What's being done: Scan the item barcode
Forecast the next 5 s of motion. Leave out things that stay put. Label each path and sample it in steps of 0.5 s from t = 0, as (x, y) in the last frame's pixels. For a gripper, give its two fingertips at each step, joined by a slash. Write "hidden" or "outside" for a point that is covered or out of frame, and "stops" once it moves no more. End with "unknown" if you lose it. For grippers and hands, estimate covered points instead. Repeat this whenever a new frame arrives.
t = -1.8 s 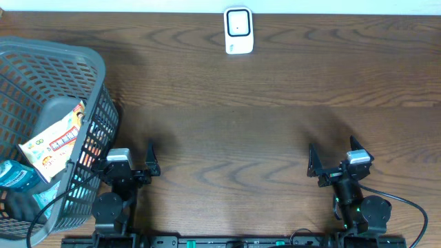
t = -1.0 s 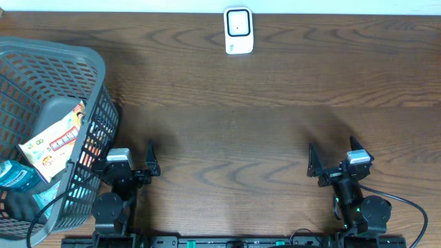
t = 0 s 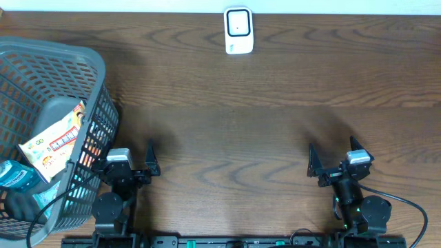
left gripper: (105, 141)/(150, 141) (105, 141)/(150, 141) (107, 141)/(152, 140) (117, 139)/(159, 142) (122, 131)/(166, 138) (119, 122)/(168, 131) (111, 114)/(166, 124) (87, 117)/(141, 113) (40, 117)/(86, 108) (8, 118)/(47, 104) (31, 125)/(66, 112)

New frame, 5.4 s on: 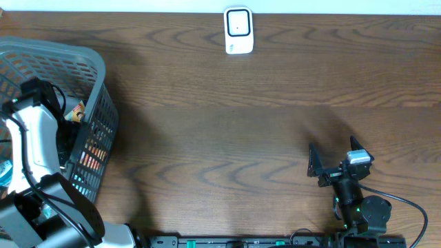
small orange tissue pack: (91, 156) (91, 156) (91, 156) hidden hidden hidden (138, 118) hidden (216, 141) (223, 137) (232, 137)
left gripper: (59, 141)/(84, 134) (66, 146)/(89, 142) (71, 149)/(91, 146) (63, 141)/(82, 137) (56, 133)/(73, 128) (72, 128)/(91, 128) (124, 114)/(143, 123) (191, 133)/(212, 138) (201, 136)/(225, 141) (213, 136)/(236, 140) (222, 137)/(245, 140)

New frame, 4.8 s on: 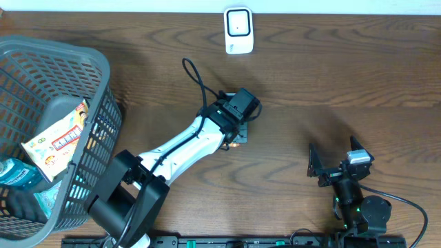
small orange tissue pack: (231, 134) (235, 141) hidden (234, 143) stops
left gripper: (220, 134)/(243, 138) (225, 140)/(248, 144) (220, 141)/(258, 151) (210, 121)/(260, 138) (158, 105)/(222, 108) (115, 81)/(186, 72) (79, 59)/(163, 48) (22, 63)/(98, 41) (11, 83)/(57, 64) (0, 103)/(15, 88) (0, 107)/(10, 93)

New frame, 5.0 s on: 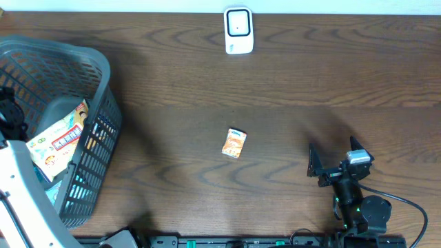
blue Listerine bottle: (16, 174) hidden hidden hidden (16, 174) (16, 174) hidden hidden hidden hidden (37, 177)
left gripper: (0, 107)/(10, 93) (0, 110)/(19, 96) (0, 110)/(19, 96) (0, 129)/(21, 115) (0, 148)/(23, 133) (0, 159)/(27, 143) (0, 166)/(30, 153) (0, 169)/(31, 157) (0, 169)/(32, 158) (3, 172)/(35, 161) (12, 177)/(45, 165)

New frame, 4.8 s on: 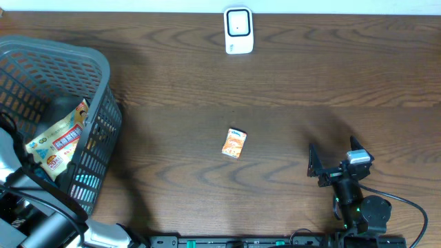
yellow wet wipes pack: (62, 140) (70, 134) (72, 133) (74, 132) (74, 132) (74, 132) (74, 132) (74, 132) (73, 132) (68, 122) (53, 90)
blue Listerine bottle: (31, 178) (47, 176) (50, 174) (52, 173) (52, 173) hidden hidden hidden hidden (47, 178) (48, 176)
left gripper: (7, 176)/(39, 165) (21, 179)/(55, 165) (13, 165)/(46, 152) (13, 146)/(44, 135) (41, 125)/(69, 118) (57, 131)/(84, 122) (60, 135)/(86, 124) (63, 130)/(87, 118) (68, 130)/(89, 116) (76, 122)/(87, 114) (55, 100)/(64, 94)

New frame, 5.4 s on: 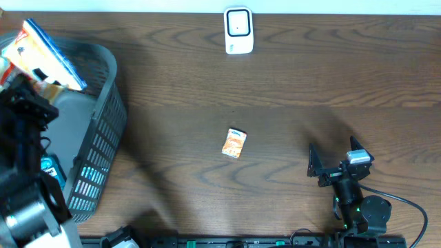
yellow wet wipes pack: (40, 61) (200, 96) (263, 135) (254, 145) (254, 145) (254, 145) (260, 144) (270, 141) (270, 142) (270, 143) (272, 148)
left gripper: (33, 79)/(41, 74) (183, 93)/(189, 90) (254, 127)/(260, 124) (231, 131)/(265, 146) (217, 133)/(250, 146) (203, 134)/(234, 146) (220, 138)/(240, 146) (249, 136)/(256, 135) (256, 140)/(262, 138) (261, 145)/(267, 143) (264, 152)/(269, 149)

